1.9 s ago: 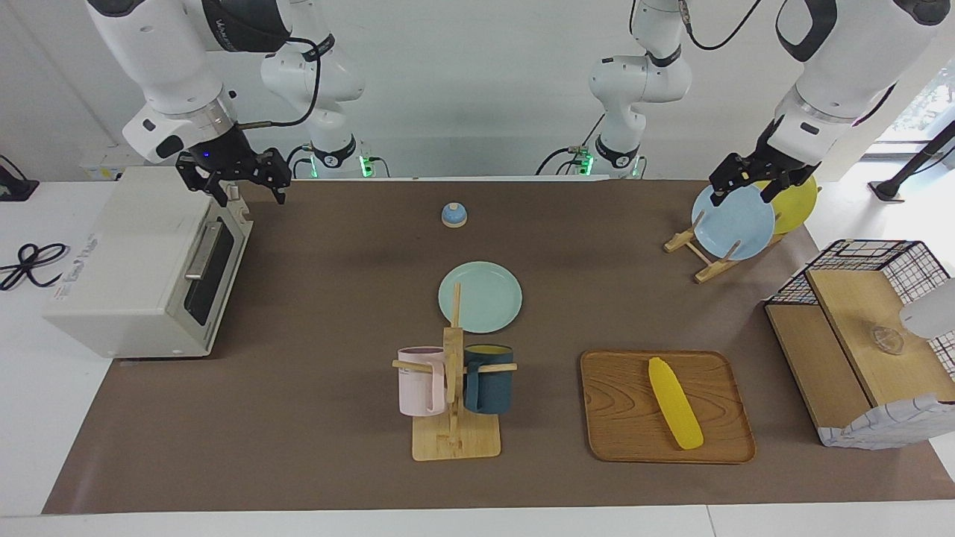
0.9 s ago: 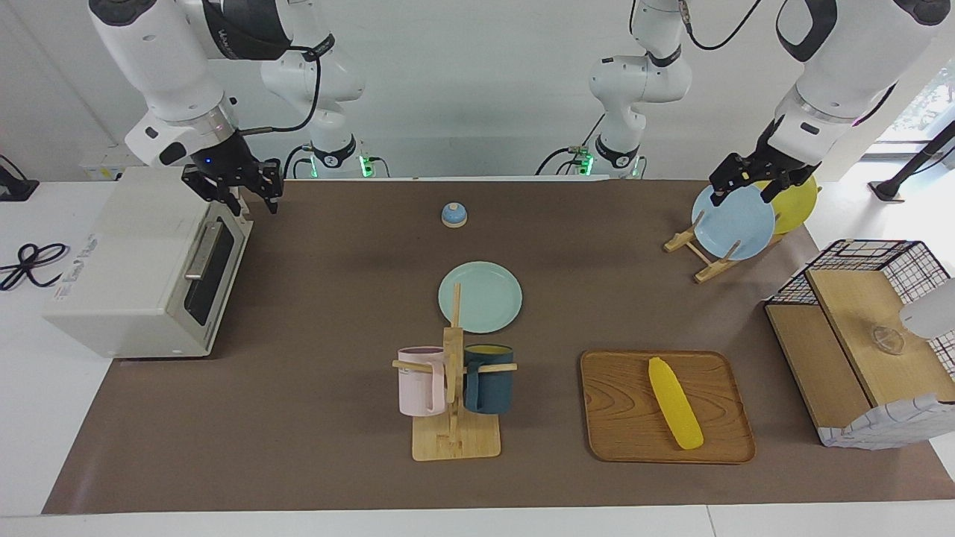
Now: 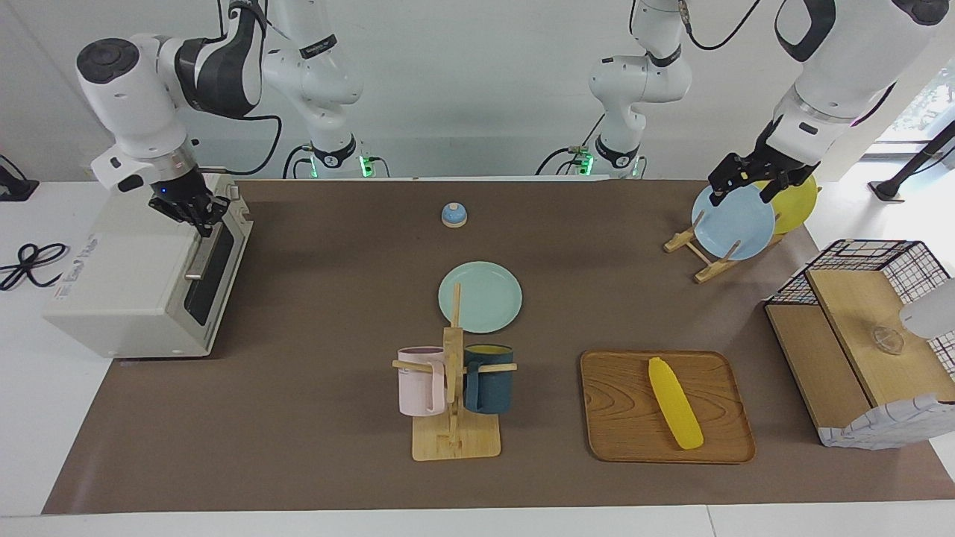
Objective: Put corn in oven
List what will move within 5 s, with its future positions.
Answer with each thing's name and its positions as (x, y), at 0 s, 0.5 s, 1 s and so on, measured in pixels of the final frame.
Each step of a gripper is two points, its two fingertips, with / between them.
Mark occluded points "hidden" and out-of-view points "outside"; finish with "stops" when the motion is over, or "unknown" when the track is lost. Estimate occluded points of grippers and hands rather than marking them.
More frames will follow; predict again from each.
oven door with glass window: (216, 274) (216, 274) (216, 274) (216, 274) (224, 276) (238, 279) (251, 288) (258, 292) stops
robot's left gripper: (718, 202)/(764, 198) (718, 202)/(764, 198) (717, 202)/(764, 198) (717, 202)/(764, 198) (716, 202)/(763, 198) (716, 202)/(763, 198) (716, 202)/(763, 198) (705, 248)/(752, 245) (675, 361)/(720, 358) (666, 408)/(709, 404) (654, 411)/(693, 408)
robot's right gripper: (206, 233)/(206, 233) (203, 243)/(203, 243) (201, 244)/(202, 244) (202, 245)/(202, 245) (228, 249)/(229, 249) (262, 262)/(263, 262) (291, 281)/(291, 281) (300, 289)/(300, 289) (304, 295)/(305, 295) stops

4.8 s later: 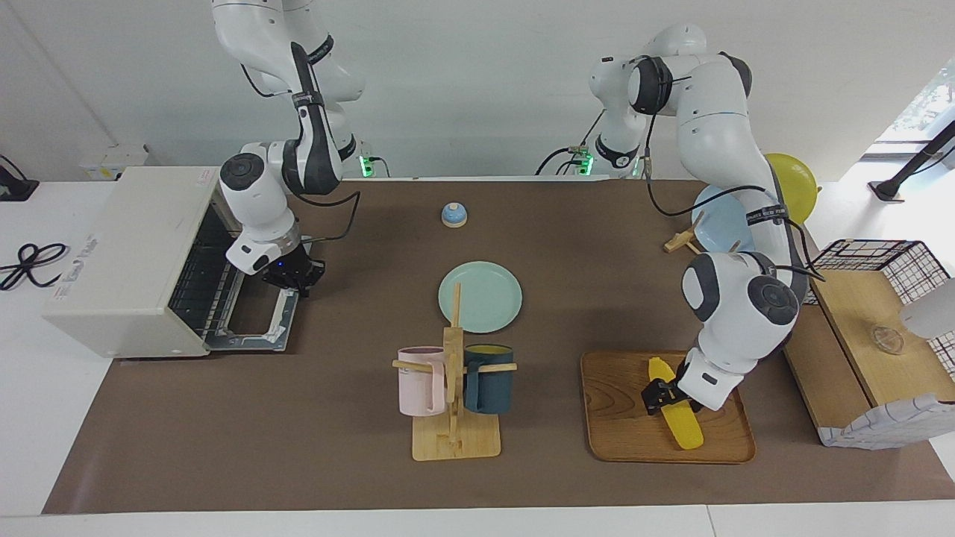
yellow corn cob: (675, 403) (665, 398) (632, 372) (540, 310) (486, 299) stops
robot's left gripper: (654, 412)/(694, 408) (658, 413)/(684, 412) (632, 384)/(657, 382) (506, 312)/(531, 311) (473, 307)/(496, 307) (470, 305)/(505, 305) (523, 280)/(565, 278) (673, 252)/(721, 247) (719, 194)/(766, 188) (709, 188)/(756, 182) (706, 196)/(753, 191)
robot's right gripper: (304, 296)/(305, 296) (313, 297)/(313, 297) (320, 287)/(320, 287) (289, 265)/(312, 263) (279, 255)/(326, 251) (320, 247)/(365, 241) (352, 237)/(397, 233) (453, 231)/(498, 229) (504, 253)/(544, 250) (513, 272)/(545, 268) (508, 287)/(525, 285)

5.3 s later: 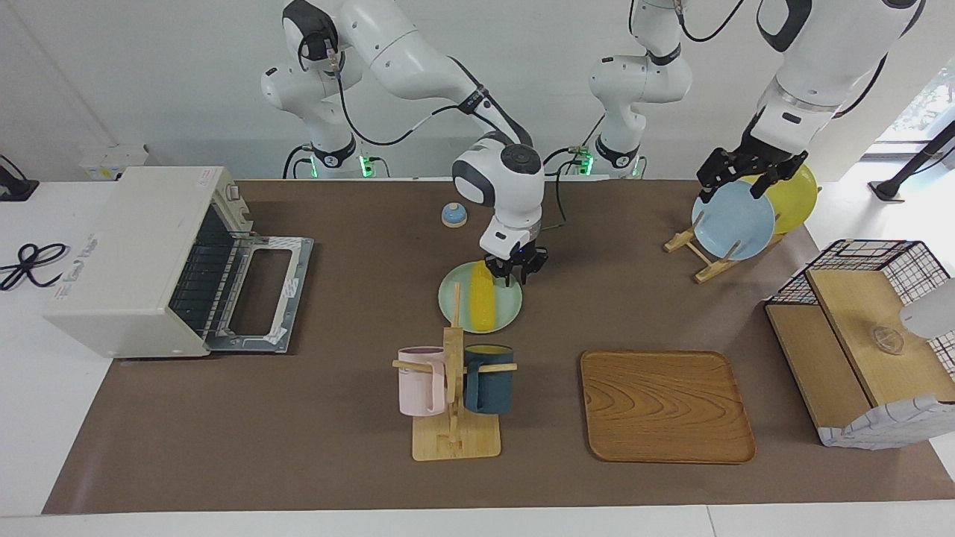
yellow corn cob: (482, 297) (465, 279) (454, 275) (419, 258) (330, 257) (273, 267) (237, 277) (215, 279) (196, 280) stops
pale green plate: (480, 297) (475, 285) (464, 278) (423, 259) (332, 257) (274, 265) (239, 275) (219, 278) (200, 280) stops
robot's right gripper: (507, 286)/(523, 284) (514, 282)/(516, 282) (503, 268)/(504, 268) (465, 254)/(466, 254) (372, 253)/(374, 254) (307, 269)/(308, 269) (287, 271)/(288, 271) (256, 272)/(258, 272) (241, 275)/(242, 275) (241, 272)/(254, 272) (237, 269)/(256, 268)

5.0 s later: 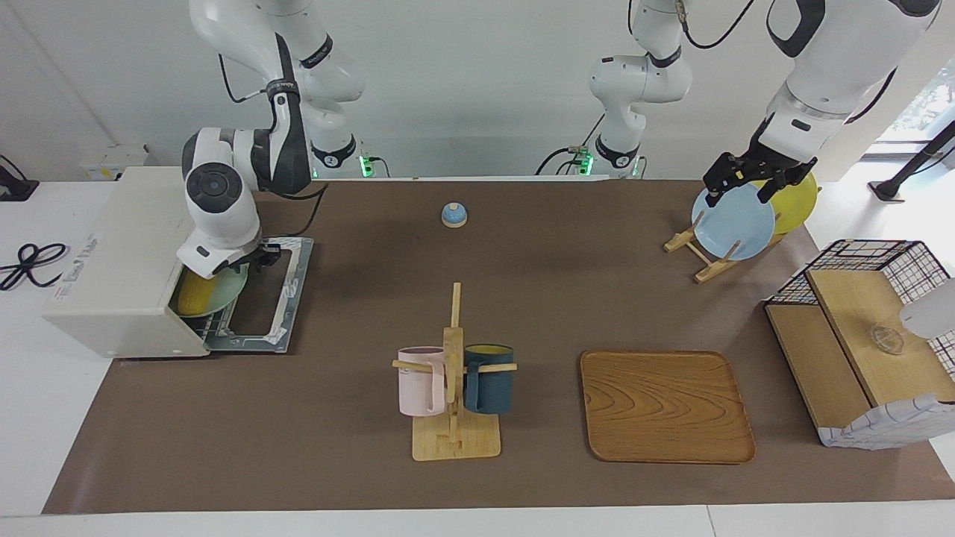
oven door with glass window: (261, 294) (261, 294) (261, 294) (261, 294) (259, 293) (247, 285) (220, 275) stops
robot's right gripper: (237, 270)/(257, 269) (285, 278)/(286, 278) (309, 294)/(310, 294) (307, 297)/(307, 297) (303, 296)/(304, 296) (281, 280)/(281, 280) (218, 256)/(219, 256) (204, 254)/(205, 254) (219, 251)/(229, 248) (232, 246)/(265, 239) (237, 225)/(290, 217)

